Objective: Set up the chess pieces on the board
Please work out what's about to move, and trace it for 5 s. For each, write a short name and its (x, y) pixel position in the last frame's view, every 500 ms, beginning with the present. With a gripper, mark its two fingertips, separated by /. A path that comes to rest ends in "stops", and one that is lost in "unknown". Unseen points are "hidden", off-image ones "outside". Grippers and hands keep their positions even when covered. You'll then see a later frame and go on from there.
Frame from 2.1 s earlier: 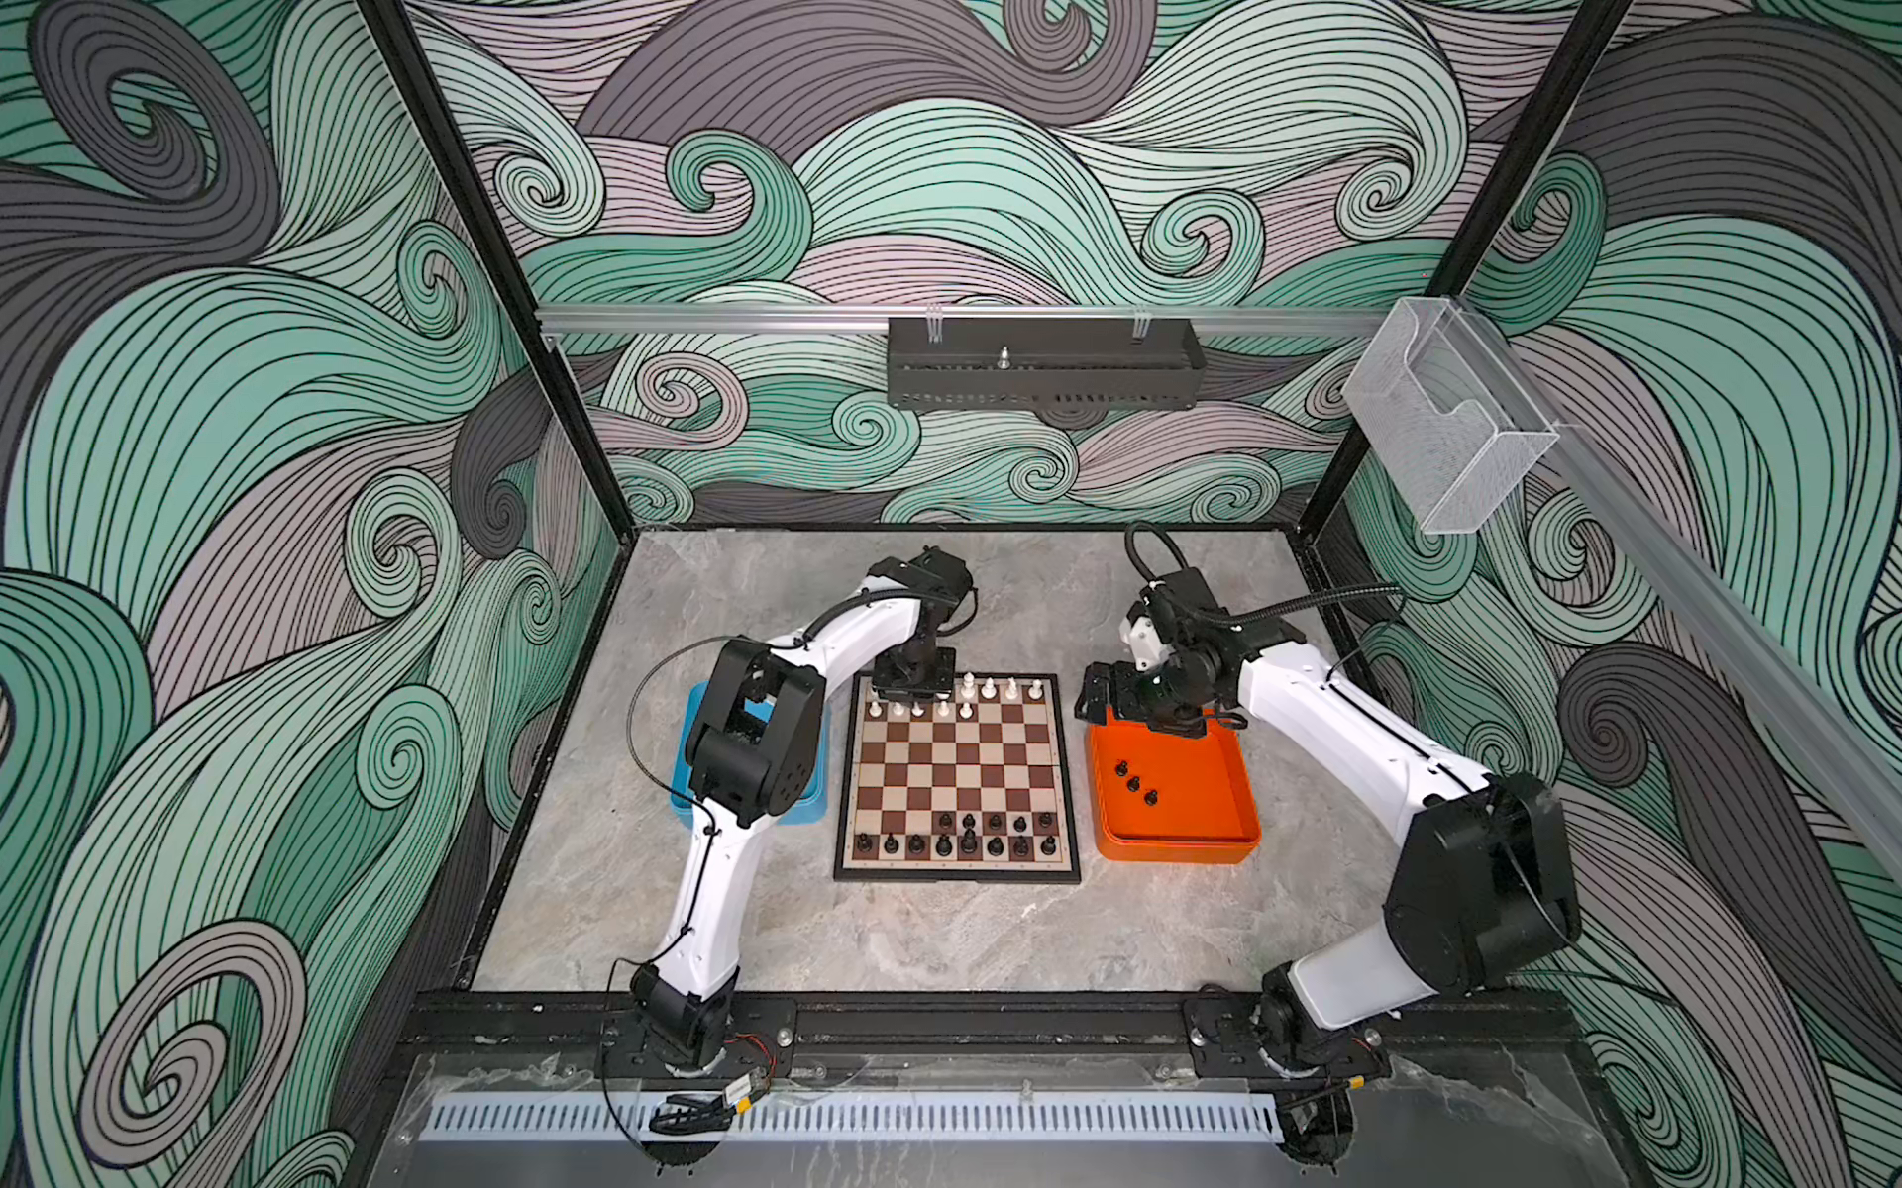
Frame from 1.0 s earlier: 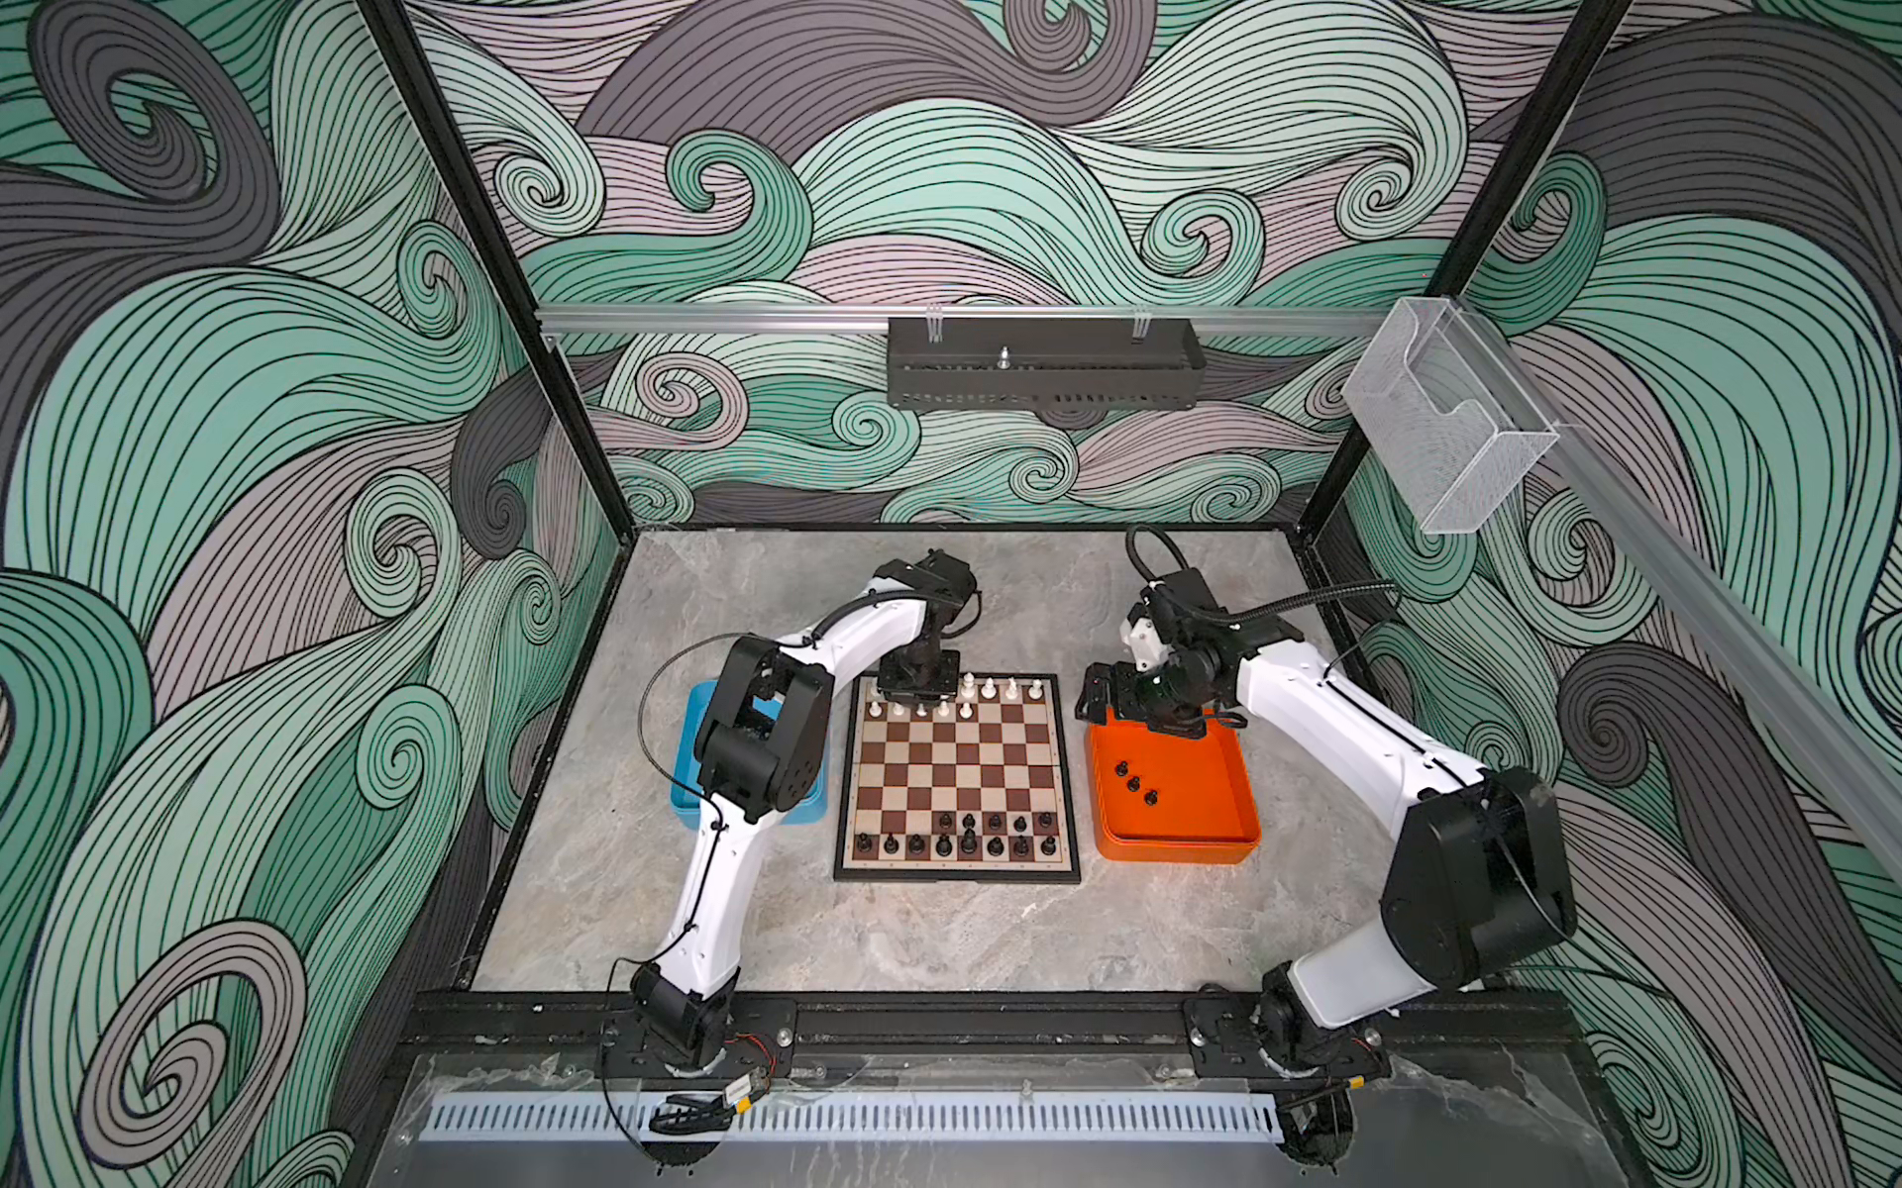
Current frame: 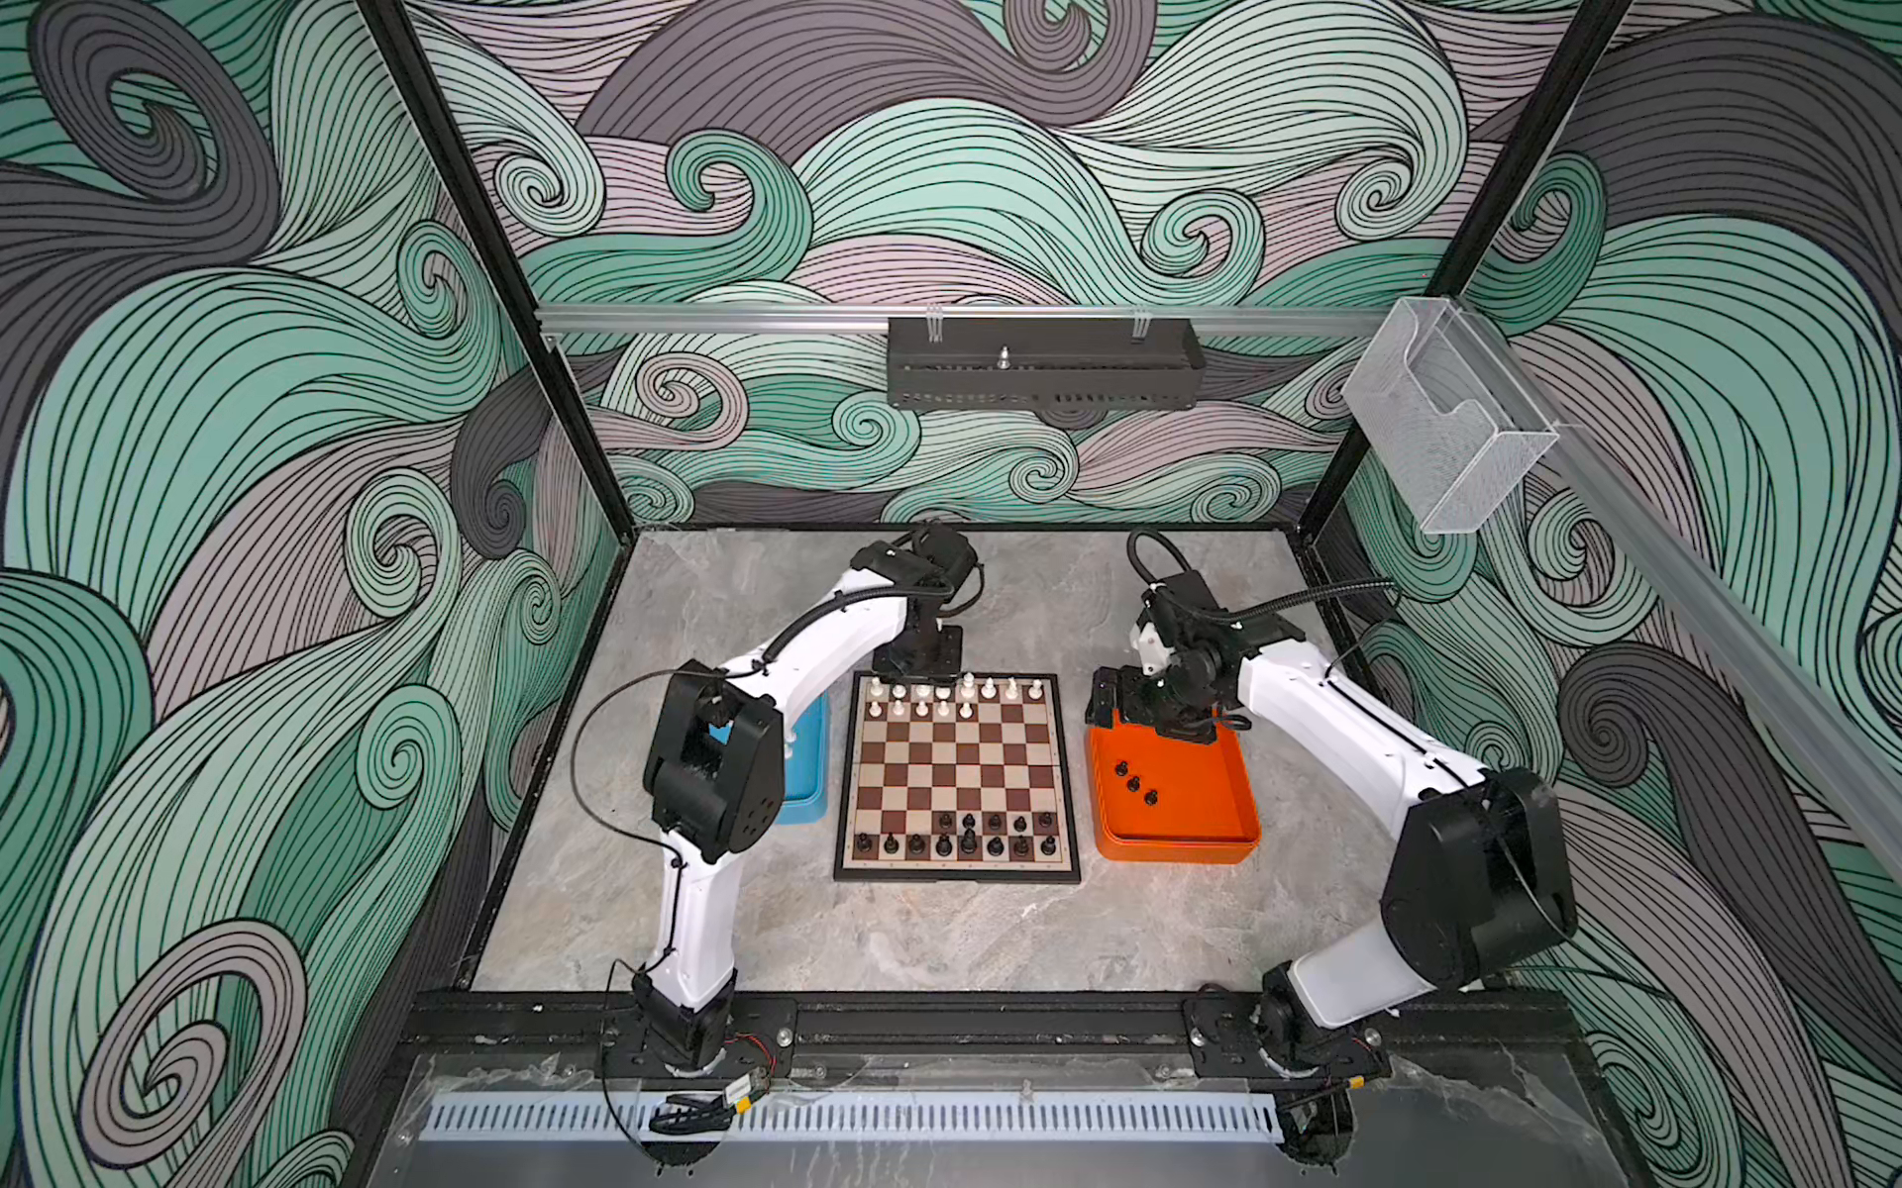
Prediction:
black pawn: (1150, 796) (1150, 796) (1150, 796) (1150, 796) (1150, 796) (1150, 796) (1150, 796) (1150, 783) (1098, 775) (1010, 771) (931, 800)
robot's left gripper: (911, 677)/(945, 679) (832, 670)/(906, 671) (732, 641)/(806, 623) (726, 656)/(796, 638) (725, 658)/(796, 640) (726, 660)/(796, 641) (727, 660)/(797, 642) (727, 660)/(797, 642) (727, 660)/(796, 641) (696, 663)/(765, 636) (650, 678)/(714, 640)
robot's right gripper: (1089, 718)/(1159, 730) (1133, 708)/(1202, 725) (1152, 786)/(1203, 799) (1153, 787)/(1183, 795) (1149, 791)/(1173, 797) (1146, 791)/(1161, 794) (1146, 792)/(1157, 794) (1148, 789)/(1154, 790) (1137, 749)/(1143, 749) (1019, 735)/(1025, 734) (925, 794)/(930, 791)

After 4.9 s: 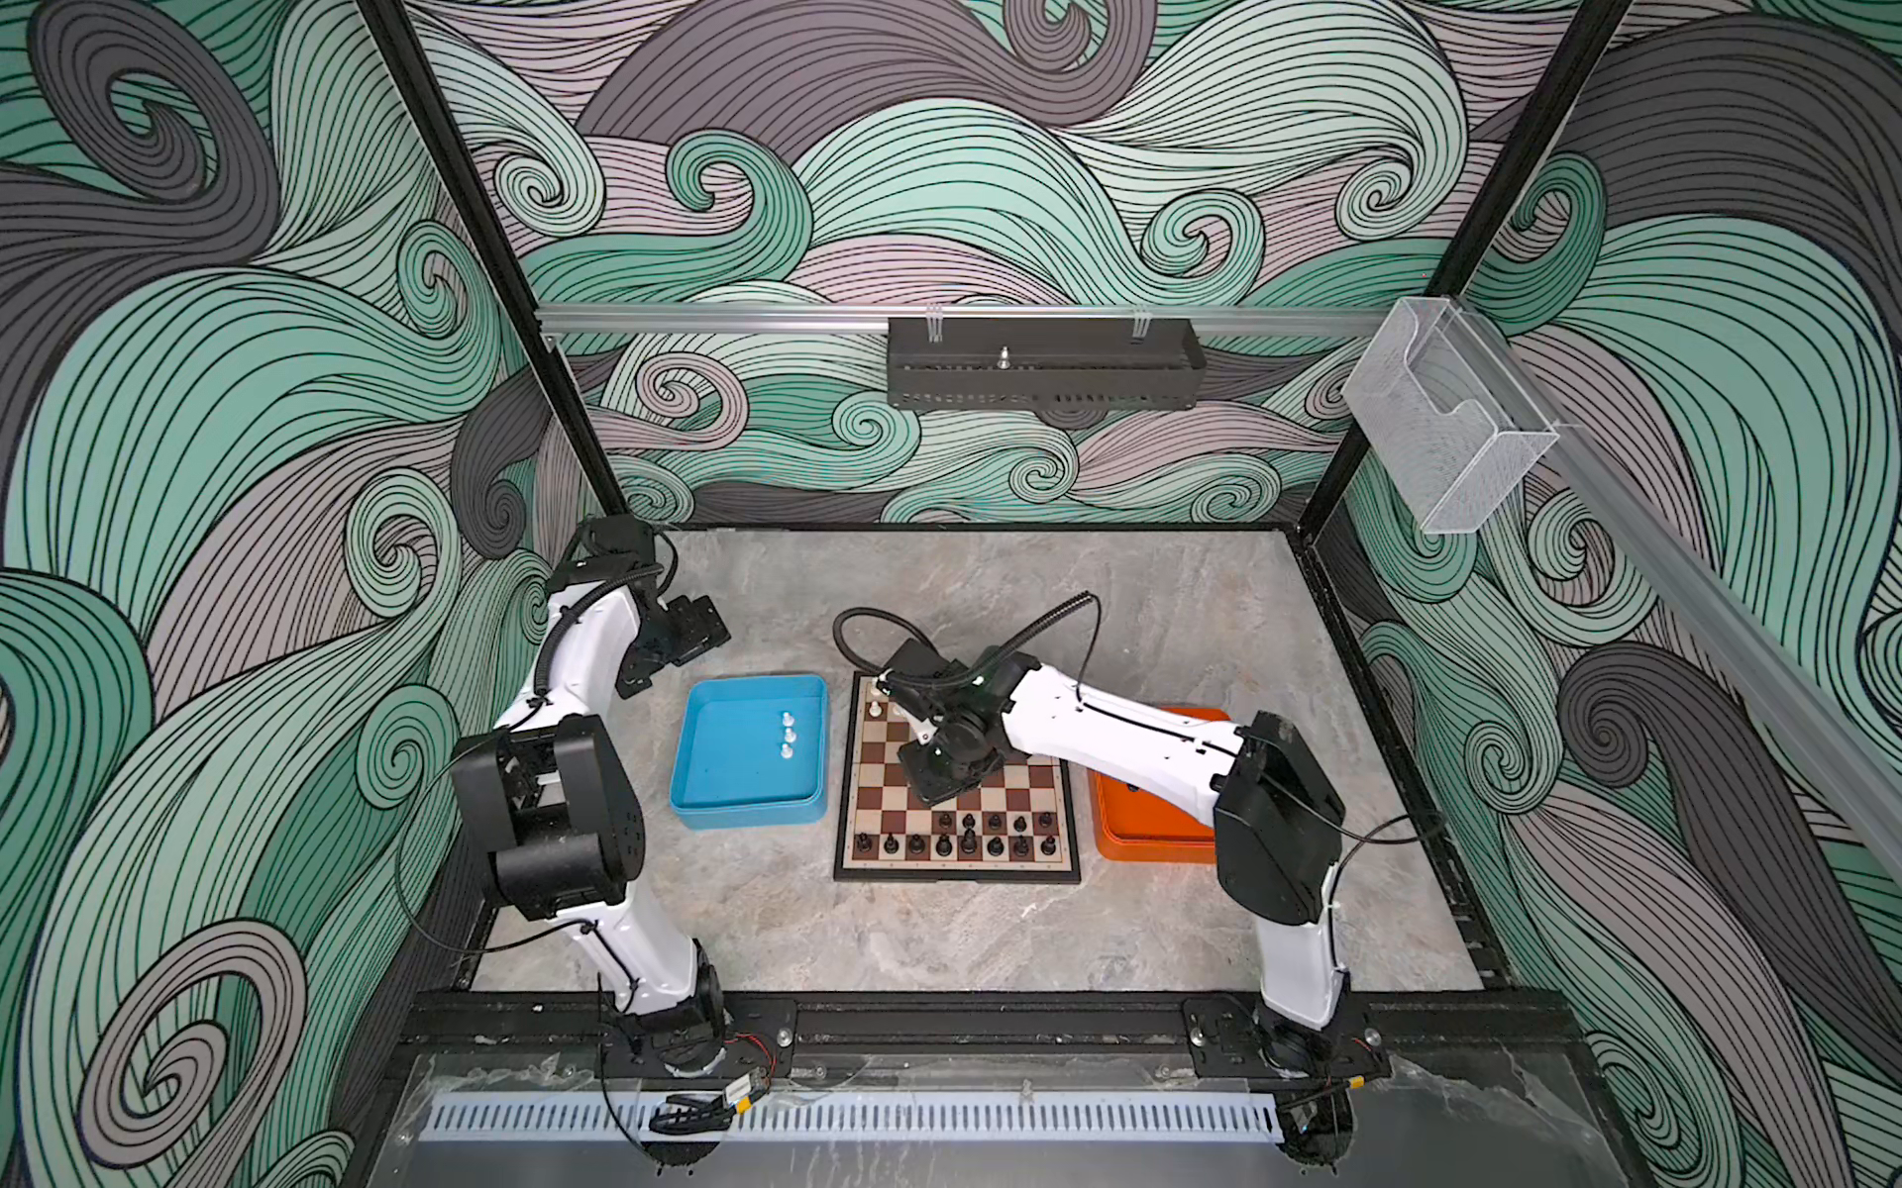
robot's left gripper: (654, 677)/(717, 639) (654, 678)/(716, 638) (658, 677)/(718, 636) (659, 677)/(719, 636) (659, 677)/(719, 636) (659, 677)/(719, 636) (659, 676)/(720, 635) (730, 674)/(793, 644) (817, 663)/(883, 655) stops
robot's right gripper: (931, 788)/(937, 786) (919, 807)/(924, 804) (912, 808)/(919, 806) (912, 816)/(920, 813) (912, 816)/(920, 813) (910, 819)/(925, 813) (904, 791)/(927, 783) (989, 708)/(1049, 706) (1113, 724)/(1188, 739) (1141, 761)/(1183, 769) (1133, 773)/(1161, 779)

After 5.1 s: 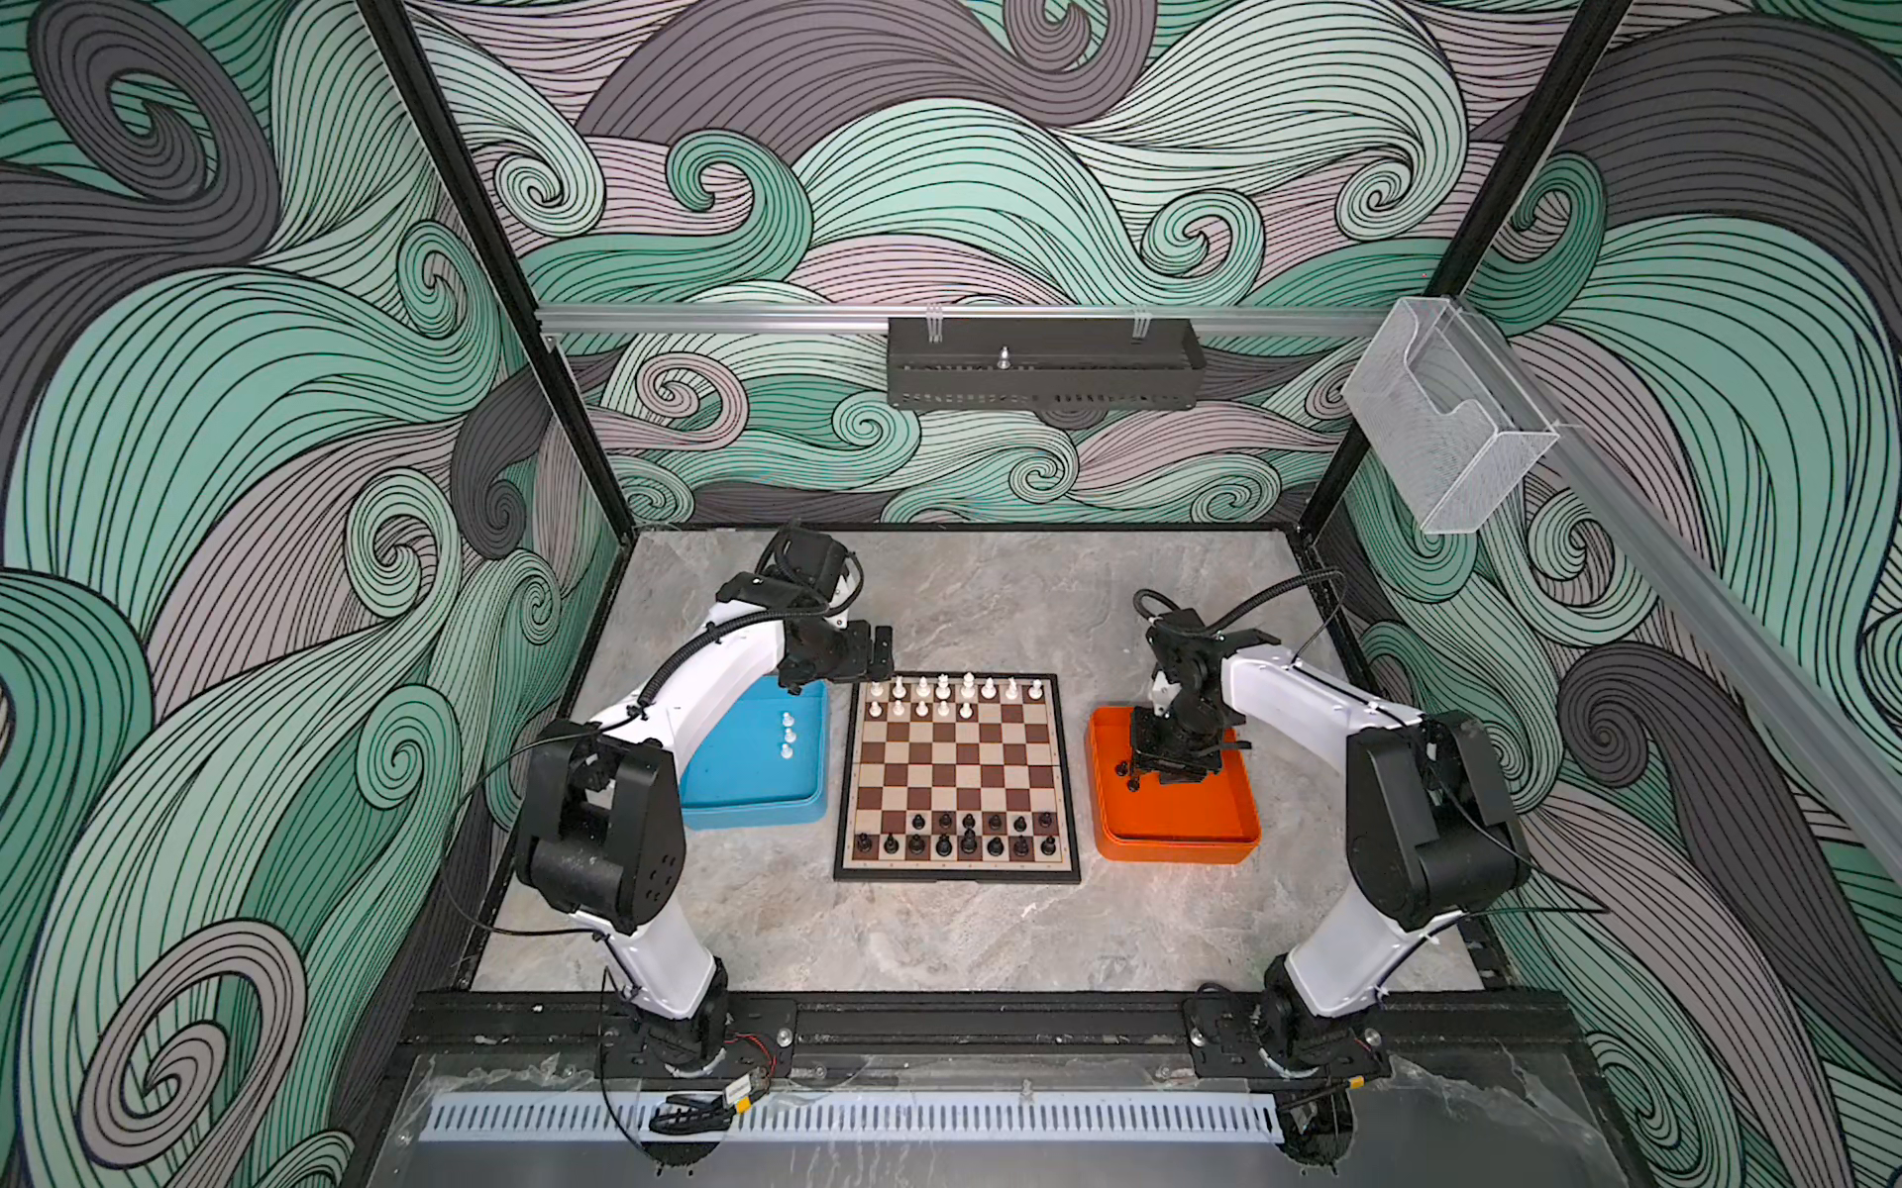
black pawn: (1132, 781) (1132, 781) (1133, 781) (1135, 781) (1128, 750) (1013, 731) (914, 773) (892, 808) (892, 820) stops
robot's left gripper: (825, 670)/(892, 666) (823, 672)/(890, 668) (822, 673)/(888, 669) (822, 675)/(888, 671) (795, 668)/(863, 661) (714, 675)/(776, 644) (661, 684)/(715, 638) stops
robot's right gripper: (1131, 773)/(1159, 780) (1128, 779)/(1148, 784) (1129, 780)/(1143, 783) (1132, 781)/(1140, 783) (1130, 750)/(1138, 751) (1013, 710)/(1020, 708) (906, 768)/(914, 765) (893, 807)/(900, 803) stops

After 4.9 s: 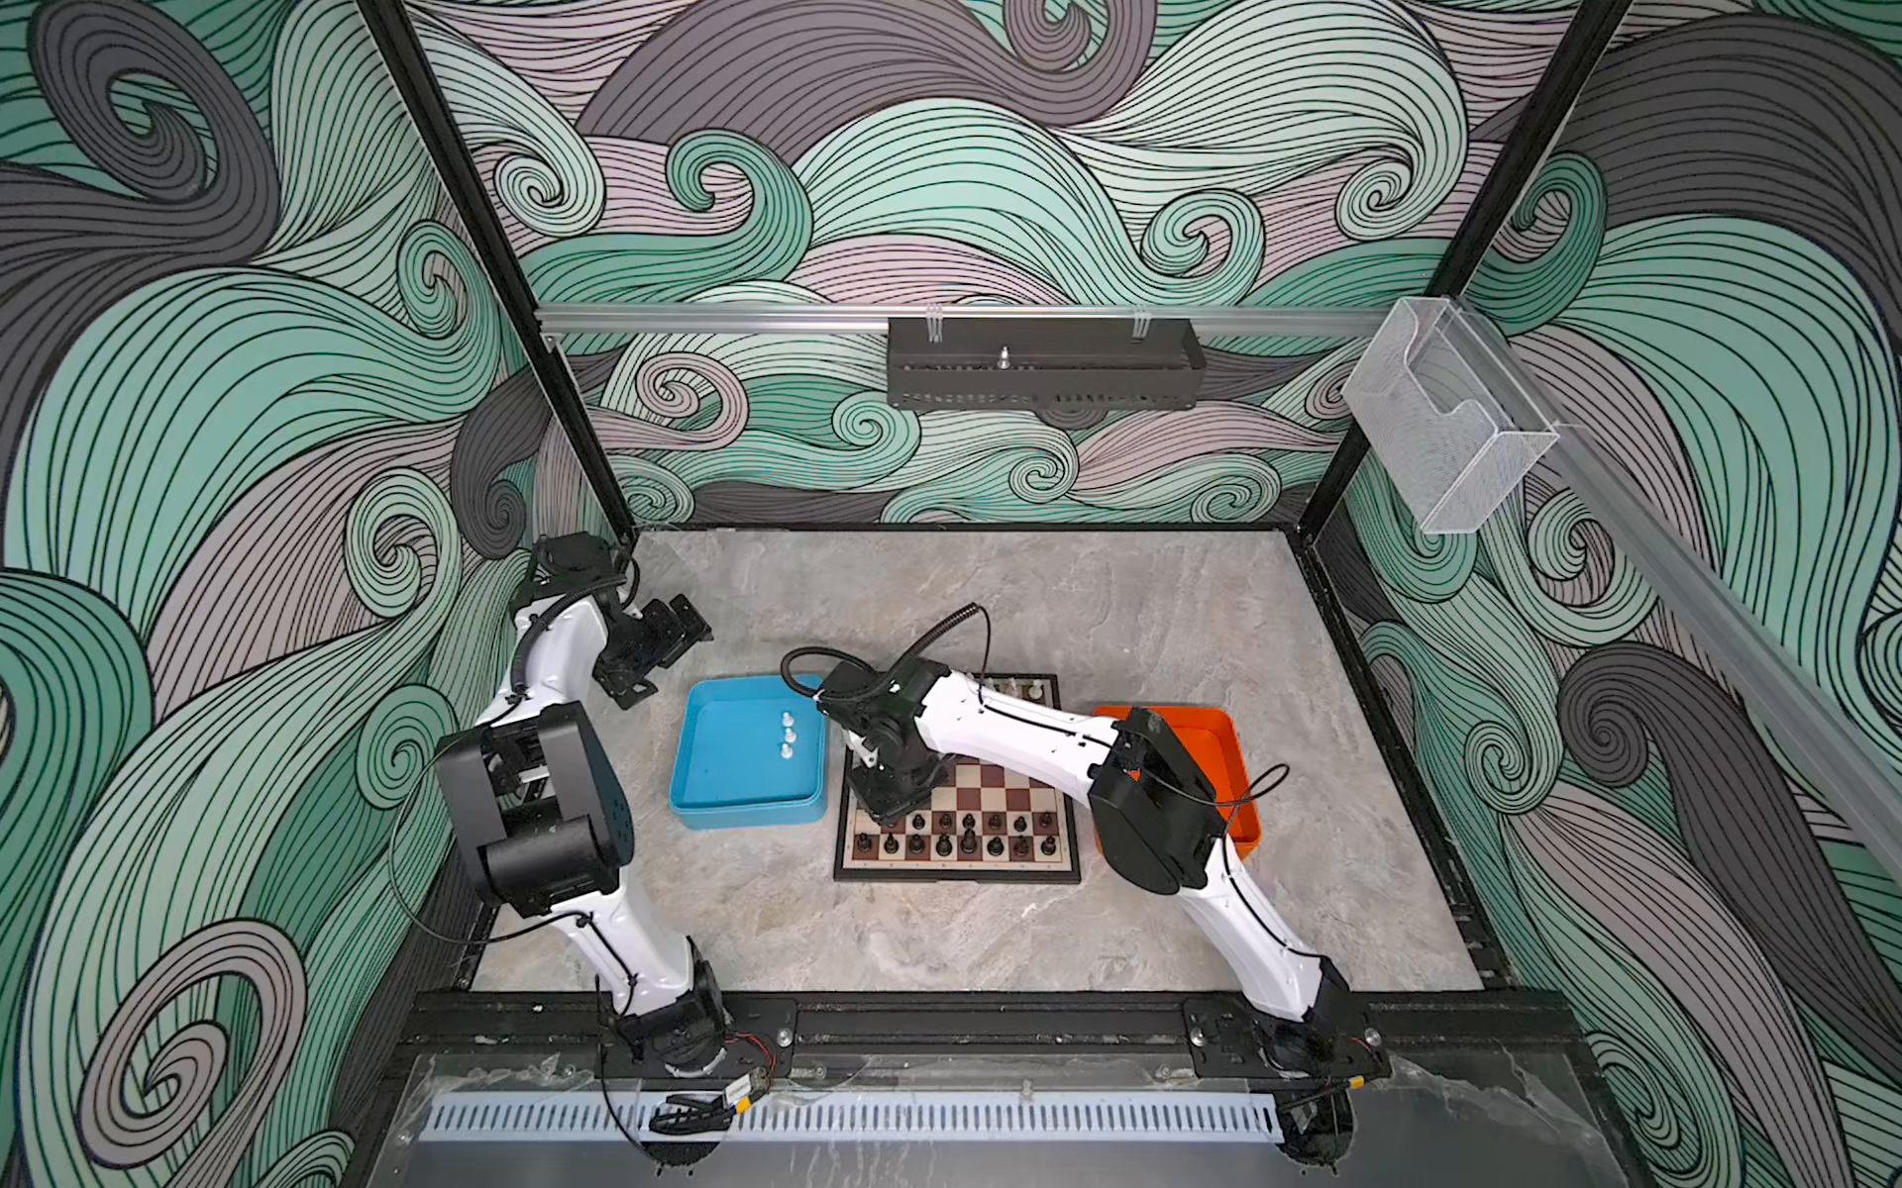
robot's left gripper: (657, 684)/(708, 635) (657, 683)/(708, 634) (657, 682)/(708, 634) (657, 682)/(708, 633) (657, 681)/(708, 633) (663, 685)/(714, 637) (731, 665)/(792, 633) (799, 669)/(867, 658) (873, 664)/(943, 671) (872, 662)/(941, 671) (859, 663)/(928, 666)
robot's right gripper: (887, 820)/(895, 815) (888, 820)/(896, 815) (888, 821)/(899, 815) (887, 823)/(904, 813) (879, 817)/(900, 805) (885, 770)/(910, 758) (976, 741)/(1016, 730) (1080, 735)/(1153, 734) (1119, 743)/(1172, 747) (1121, 757)/(1156, 760) (1118, 762)/(1145, 765)

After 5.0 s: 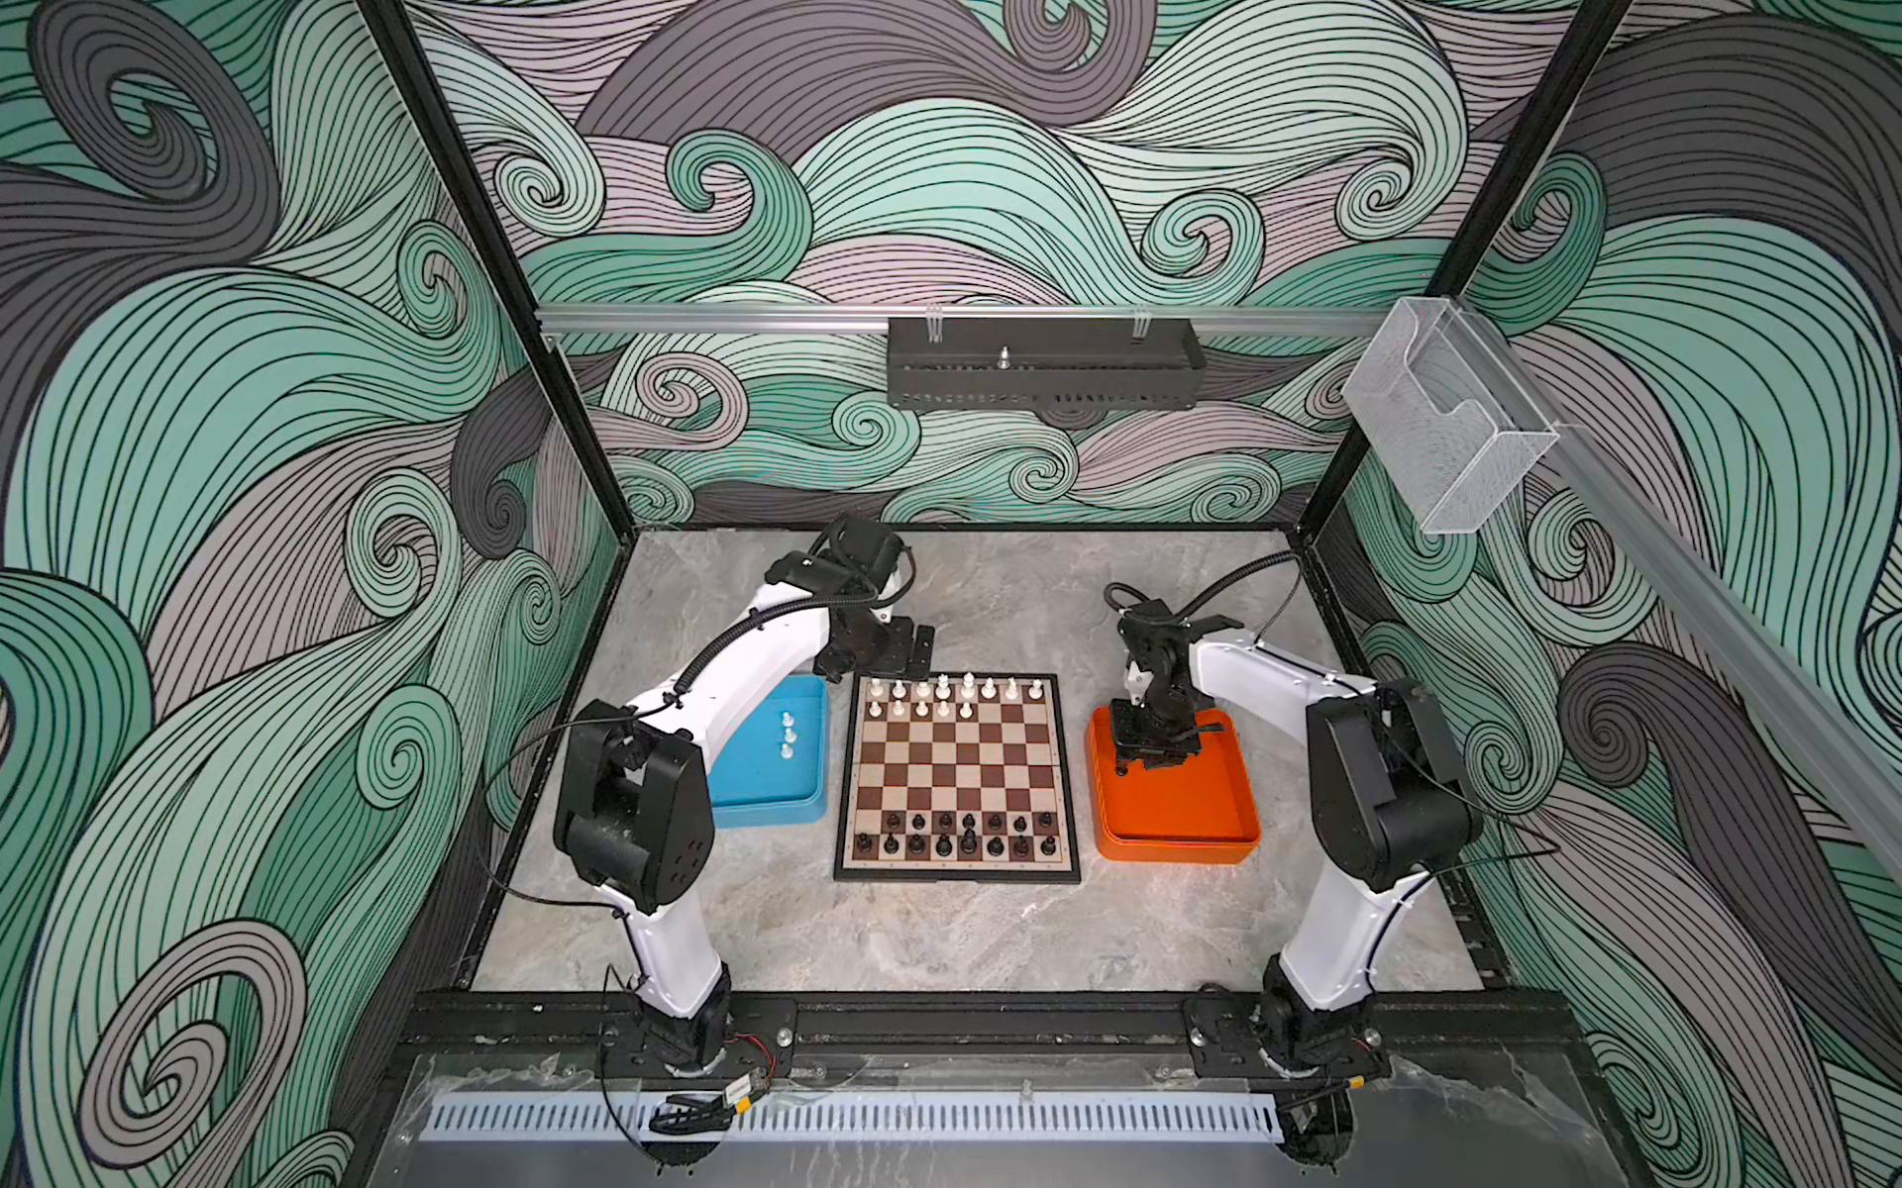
black pawn: (1120, 769) (1120, 769) (1123, 764) (1083, 735) (974, 761) (896, 795) (887, 805) (879, 814) stops
robot's left gripper: (856, 662)/(925, 665) (825, 657)/(892, 649) (816, 656)/(882, 645) (784, 651)/(848, 631) (728, 657)/(789, 626) (718, 659)/(776, 624) stops
robot's right gripper: (1118, 763)/(1144, 765) (1118, 765)/(1136, 767) (1122, 766)/(1130, 767) (1104, 729)/(1112, 729) (954, 749)/(962, 747) (877, 792)/(885, 787) (869, 813)/(879, 808) (864, 812)/(877, 805) (864, 816)/(877, 808) stops

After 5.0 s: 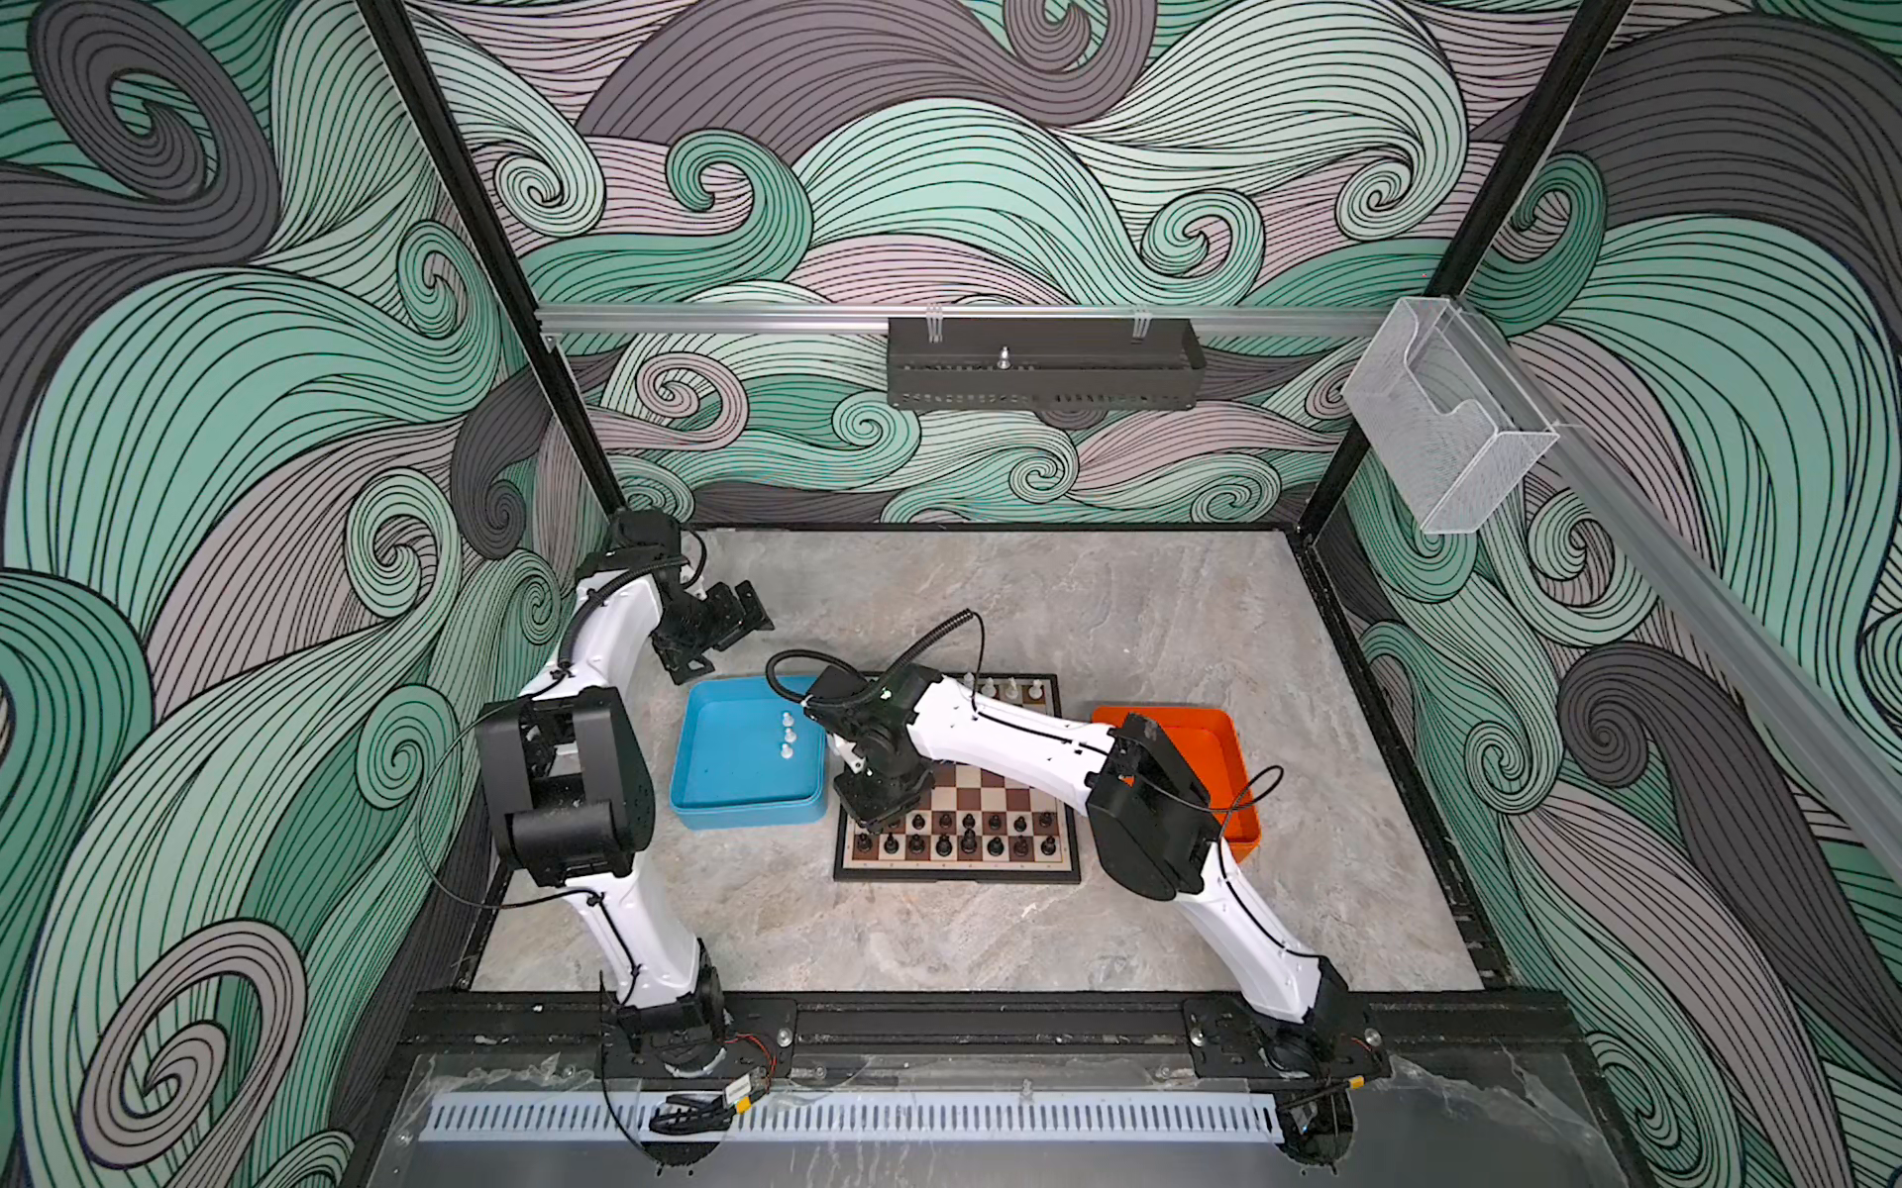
robot's left gripper: (715, 663)/(769, 623) (715, 663)/(769, 623) (713, 663)/(768, 623) (713, 663)/(768, 623) (714, 663)/(768, 623) (714, 663)/(768, 623) (714, 663)/(768, 623) (715, 663)/(769, 623) (714, 663)/(767, 623) (713, 670)/(768, 630) (712, 702)/(773, 665)
robot's right gripper: (869, 827)/(882, 820) (870, 827)/(881, 821) (872, 825)/(878, 822) (868, 815)/(874, 812) (870, 817)/(876, 814) (867, 813)/(874, 809) (866, 814)/(874, 810) (864, 817)/(873, 812) (857, 813)/(873, 806) (859, 779)/(879, 769) (943, 720)/(1010, 700)

